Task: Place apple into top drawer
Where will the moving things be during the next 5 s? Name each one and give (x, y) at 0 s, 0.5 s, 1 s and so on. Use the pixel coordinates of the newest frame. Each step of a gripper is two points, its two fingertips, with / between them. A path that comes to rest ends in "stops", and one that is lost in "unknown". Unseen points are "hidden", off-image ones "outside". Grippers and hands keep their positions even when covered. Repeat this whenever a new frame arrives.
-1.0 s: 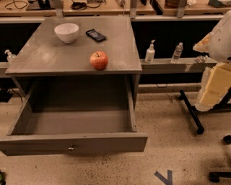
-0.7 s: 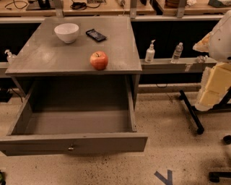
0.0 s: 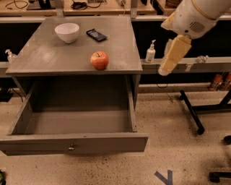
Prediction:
red apple: (99, 60) (99, 60) (99, 60) (99, 60) (99, 60) (100, 60) (101, 60) (104, 56) (105, 56) (99, 70) (90, 77)
robot gripper with yellow fingers: (163, 73)/(166, 55) (130, 57)/(133, 42) (113, 59)/(116, 44) (102, 64)/(106, 49) (97, 67)/(101, 52) (93, 68)/(97, 54) (93, 65)/(95, 54) (96, 63)/(98, 50) (96, 62)/(99, 50) (91, 77)/(93, 64) (82, 85)/(85, 72)

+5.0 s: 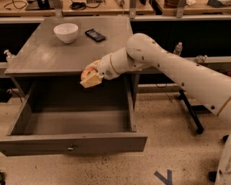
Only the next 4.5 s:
red apple: (90, 77) (91, 79) (91, 85) (92, 93) (94, 104) (94, 102) (93, 105) (91, 108) (90, 110) (89, 110)
robot gripper with yellow fingers: (82, 85)/(85, 72) (82, 87)/(85, 73) (82, 93)/(85, 79) (82, 102)/(86, 87) (85, 112)/(88, 98) (86, 109)/(89, 96) (86, 111)/(88, 99) (84, 114)/(87, 103) (82, 117)/(86, 104) (85, 120)/(90, 102)

